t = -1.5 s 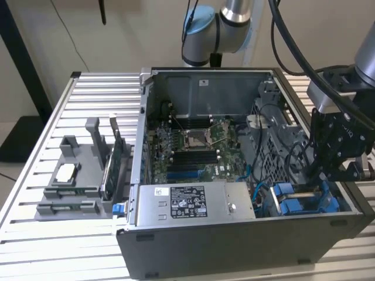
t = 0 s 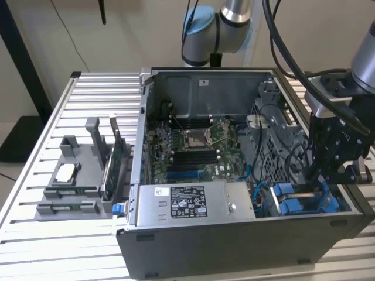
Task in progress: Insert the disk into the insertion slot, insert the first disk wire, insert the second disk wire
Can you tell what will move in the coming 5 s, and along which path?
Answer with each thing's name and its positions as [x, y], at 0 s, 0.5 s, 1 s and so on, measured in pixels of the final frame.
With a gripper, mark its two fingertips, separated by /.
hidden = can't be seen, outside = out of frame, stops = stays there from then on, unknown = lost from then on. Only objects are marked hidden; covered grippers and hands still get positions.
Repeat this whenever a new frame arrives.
black Robotiq gripper: [305, 181]/[308, 185] [305, 182]/[308, 186] [305, 180]/[310, 185] [306, 176]/[313, 184] [309, 172]/[316, 181] [312, 168]/[319, 179] [314, 164]/[321, 176] [316, 161]/[323, 173] [316, 158]/[323, 170] [315, 153]/[323, 164] [317, 150]/[324, 159]

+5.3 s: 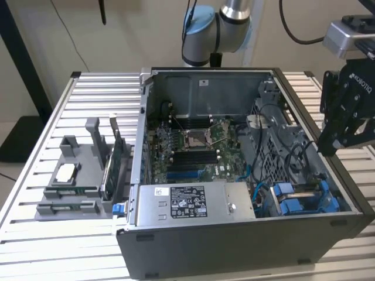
black Robotiq gripper: [319, 149]/[324, 156] [319, 148]/[323, 153] [318, 147]/[321, 151] [317, 145]/[320, 151] [316, 144]/[319, 150] [315, 143]/[319, 150] [314, 143]/[318, 149] [314, 143]/[318, 149] stops

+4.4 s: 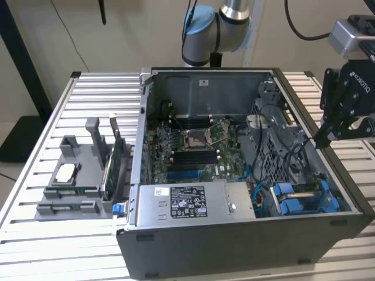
black disk data cable: [296, 151] [295, 151] [295, 150] [295, 150] [294, 150] [293, 151] [293, 151] [294, 154] [295, 156] [296, 159] [297, 161]
black Robotiq gripper: [313, 142]/[317, 148] [313, 141]/[316, 147] [312, 140]/[316, 146] [311, 140]/[315, 146] [309, 141]/[313, 147] [307, 142]/[312, 148] [306, 143]/[310, 149] [309, 150]/[313, 156] [312, 156]/[315, 162] [314, 163]/[317, 169] [315, 170]/[319, 177]

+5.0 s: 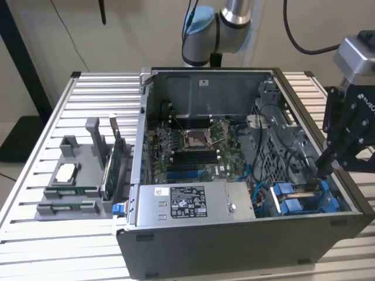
black disk data cable: [297, 161] [295, 160] [293, 159] [291, 159] [289, 159] stops
black Robotiq gripper: [315, 170]/[319, 177] [309, 168]/[312, 175] [303, 167]/[306, 173] [296, 166]/[300, 172] [291, 166]/[294, 172] [290, 169]/[294, 175] [289, 173]/[293, 178] [289, 173]/[293, 178] [289, 173]/[293, 178] [289, 174]/[293, 179] [292, 175]/[296, 181]

